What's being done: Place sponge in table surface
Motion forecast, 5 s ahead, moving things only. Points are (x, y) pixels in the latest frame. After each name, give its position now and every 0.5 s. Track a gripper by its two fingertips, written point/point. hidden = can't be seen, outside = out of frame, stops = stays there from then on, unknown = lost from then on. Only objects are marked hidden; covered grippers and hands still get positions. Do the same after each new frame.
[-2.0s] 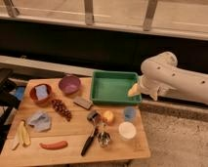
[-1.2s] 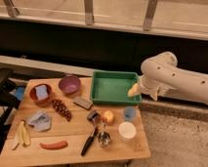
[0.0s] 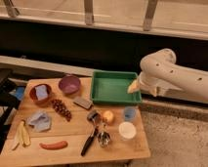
robot's right gripper: (131, 90)/(155, 93) (115, 77)/(136, 78) (107, 72)/(129, 73) (101, 75)/(122, 75) (78, 80)/(99, 78) (67, 81)/(88, 81) (60, 84)/(81, 83) (42, 84)/(64, 83) (39, 84)/(61, 83) (33, 83)/(54, 81) (26, 84)/(47, 81)

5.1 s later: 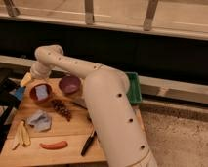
light blue sponge: (42, 92) (42, 92) (42, 92) (42, 92) (42, 92) (42, 92) (42, 92) (42, 93) (41, 90) (41, 87) (50, 87)
robot's right gripper: (26, 84)/(48, 81) (27, 85)/(48, 83) (28, 87)/(49, 85) (28, 90)/(49, 88) (29, 92)/(49, 90) (29, 93)/(49, 90) (32, 95)/(50, 93) (39, 95)/(45, 94) (40, 90)/(41, 90) (41, 86)/(42, 86) (51, 87)/(52, 87)

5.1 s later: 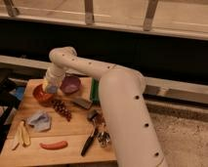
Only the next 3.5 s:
light blue sponge: (52, 87) (57, 92) (62, 97) (67, 103) (70, 112) (73, 123) (73, 125) (72, 123)
robot's right gripper: (53, 88)/(55, 88) (64, 98)/(65, 98) (69, 103)/(70, 103) (68, 104)/(69, 104) (72, 114)/(73, 114) (75, 125)/(76, 125) (71, 126)/(81, 127) (64, 123)/(84, 124)

